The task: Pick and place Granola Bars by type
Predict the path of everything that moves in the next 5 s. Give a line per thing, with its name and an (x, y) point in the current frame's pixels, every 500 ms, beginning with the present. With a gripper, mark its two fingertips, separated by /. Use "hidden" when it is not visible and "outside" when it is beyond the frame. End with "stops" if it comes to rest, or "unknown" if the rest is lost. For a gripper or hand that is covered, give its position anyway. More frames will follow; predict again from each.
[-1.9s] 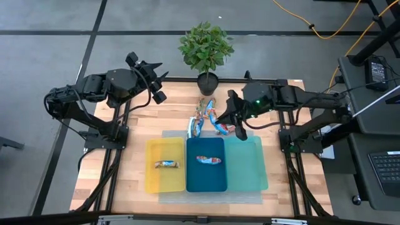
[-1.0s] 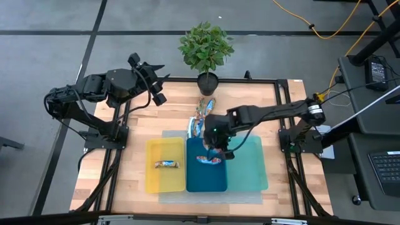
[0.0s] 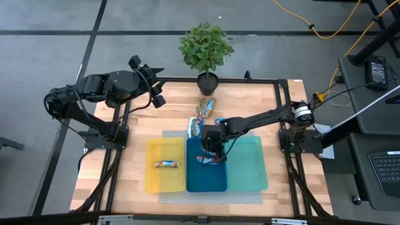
blue granola bar: (227, 121) (227, 121) (227, 121) (227, 121) (227, 121) (227, 121) (227, 121) (227, 121) (226, 117) (221, 109) (228, 110)
robot's right gripper: (208, 151)/(208, 150) (205, 150)/(205, 148) (210, 136)/(209, 129) (220, 123)/(220, 116) (224, 124)/(224, 119) (220, 125)/(220, 114) (224, 128)/(224, 118) (223, 123)/(223, 119) (221, 118)/(221, 117) (219, 113)/(220, 112) (223, 110)/(223, 109)

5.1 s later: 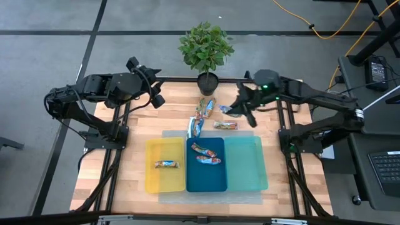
blue granola bar: (230, 111) (236, 116) (245, 134) (256, 143) (256, 147) (252, 150) (248, 153) (244, 153) stops
robot's left gripper: (162, 71)/(167, 78) (161, 72)/(166, 80) (164, 76)/(168, 84) (164, 76)/(168, 84) (164, 76)/(168, 84) (164, 76)/(168, 84) (164, 76)/(168, 84) (163, 76)/(168, 84) (167, 78)/(172, 85) (163, 72)/(169, 78) (162, 69)/(167, 76)
robot's right gripper: (226, 113)/(225, 112) (233, 117)/(232, 117) (239, 134)/(239, 134) (252, 145)/(253, 144) (251, 148)/(251, 147) (241, 154)/(241, 153) (245, 152)/(245, 151) (242, 149)/(244, 146) (238, 131)/(239, 126) (236, 121)/(237, 111) (229, 125)/(230, 113)

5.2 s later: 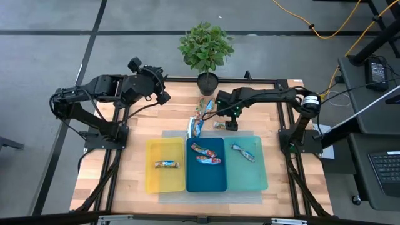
brown and red granola bar: (226, 126) (226, 126) (226, 125) (227, 122) (233, 115) (249, 105) (233, 125) (217, 144) (211, 161) (210, 173) (207, 171)
robot's right gripper: (228, 126)/(229, 114) (227, 132)/(228, 121) (227, 130)/(228, 120) (228, 125)/(228, 123) (233, 117)/(234, 116) (247, 108)/(248, 107) (232, 126)/(231, 124) (217, 146)/(217, 144) (213, 160)/(212, 158) (212, 172)/(212, 170) (208, 170)/(208, 168)

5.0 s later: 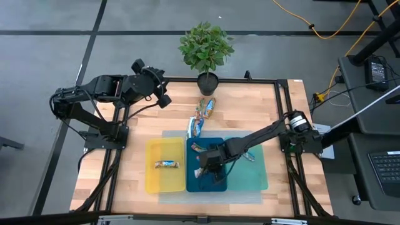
robot's left gripper: (165, 73)/(170, 79) (165, 73)/(170, 80) (165, 73)/(171, 80) (171, 79)/(176, 86) (168, 74)/(172, 81) (164, 67)/(169, 73) (163, 66)/(169, 72) (164, 68)/(170, 73) (166, 70)/(172, 76) (166, 70)/(171, 76) (163, 72)/(168, 78)
robot's right gripper: (208, 170)/(208, 168) (207, 170)/(207, 164) (207, 150)/(208, 141) (217, 126)/(216, 118) (218, 112)/(216, 102) (216, 113)/(211, 104) (213, 116)/(207, 108) (212, 118)/(207, 110) (209, 113)/(208, 111) (203, 110)/(203, 109) (205, 117)/(205, 116)

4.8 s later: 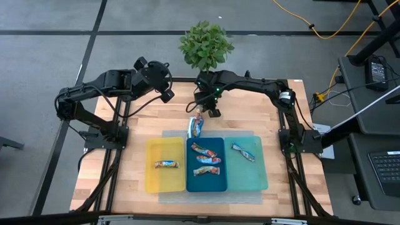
blue and orange granola bar: hidden (206, 113) (203, 125) (201, 134) (199, 115) (207, 98) (208, 94) (208, 94) (209, 95) (207, 103) (190, 120)
robot's left gripper: (165, 71)/(170, 77) (161, 72)/(166, 79) (157, 78)/(161, 84) (156, 80)/(161, 86) (171, 88)/(175, 94) (200, 96)/(200, 108) (210, 90)/(211, 107) (212, 91)/(213, 102) (212, 97)/(212, 98) (209, 96)/(209, 96) (194, 111)/(194, 112)
robot's right gripper: (203, 112)/(203, 111) (209, 121)/(209, 120) (219, 136)/(219, 135) (201, 141)/(201, 140) (198, 117)/(198, 116) (209, 98)/(210, 97) (207, 97)/(208, 95) (208, 96)/(208, 95) (207, 97)/(208, 94) (217, 104)/(217, 97) (231, 101)/(234, 87)

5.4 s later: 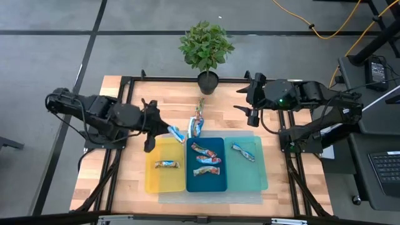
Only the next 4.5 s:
blue and orange granola bar: (177, 134) (174, 144) (172, 153) (171, 155) stops
robot's left gripper: (174, 130)/(174, 130) (166, 141)/(166, 142) (164, 148)/(164, 149) (161, 154)/(161, 154) (160, 155)/(161, 156) (158, 150)/(160, 158) (154, 128)/(157, 137) (151, 114)/(155, 123) (151, 113)/(156, 120) (151, 111)/(156, 118)
robot's right gripper: (234, 107)/(237, 93) (233, 108)/(235, 94) (233, 108)/(235, 94) (233, 111)/(234, 97) (233, 111)/(234, 97) (230, 108)/(231, 94) (215, 112)/(214, 99) (206, 108)/(204, 97) (204, 110)/(199, 100) (203, 113)/(198, 103)

